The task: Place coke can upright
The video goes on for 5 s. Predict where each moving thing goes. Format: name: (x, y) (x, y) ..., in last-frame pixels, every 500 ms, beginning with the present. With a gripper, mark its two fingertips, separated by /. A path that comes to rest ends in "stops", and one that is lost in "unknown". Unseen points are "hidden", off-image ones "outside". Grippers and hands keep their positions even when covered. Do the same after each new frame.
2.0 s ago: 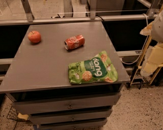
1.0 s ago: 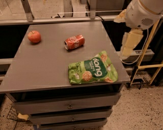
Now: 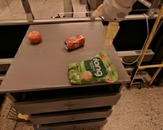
red Coca-Cola can: (74, 42) (74, 42) (74, 42) (74, 42) (74, 42) (75, 42) (75, 43) (76, 40) (78, 32) (76, 33) (75, 30)
robot gripper: (106, 48)/(93, 15) (97, 44)/(80, 17) (87, 42)/(67, 21) (84, 46)/(65, 26) (80, 49)/(64, 30) (77, 51)/(64, 35) (73, 52)/(66, 42) (72, 48)/(66, 38) (73, 39)/(67, 28) (70, 39)/(66, 29) (67, 35)/(64, 26)

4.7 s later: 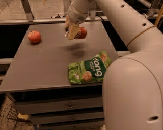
red Coca-Cola can: (76, 33) (75, 28) (77, 30) (79, 34) (79, 35) (79, 35) (77, 35) (75, 35) (75, 35) (74, 36) (74, 37)
robot gripper: (69, 39)/(65, 29) (66, 34)/(64, 25) (66, 35)/(65, 27) (67, 37)/(67, 30) (67, 36)/(68, 29) (67, 35)/(68, 28) (66, 33)/(68, 27) (65, 31)/(69, 25) (65, 31)/(69, 25) (66, 32)/(70, 26) (66, 32)/(71, 26)

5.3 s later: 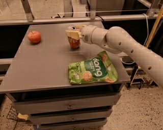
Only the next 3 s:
robot gripper: (66, 33)/(71, 27) (67, 33)/(72, 27) (67, 33)/(72, 27) (66, 34)/(75, 27) (62, 37)/(82, 26) (69, 34)/(93, 18) (83, 28)/(107, 10)

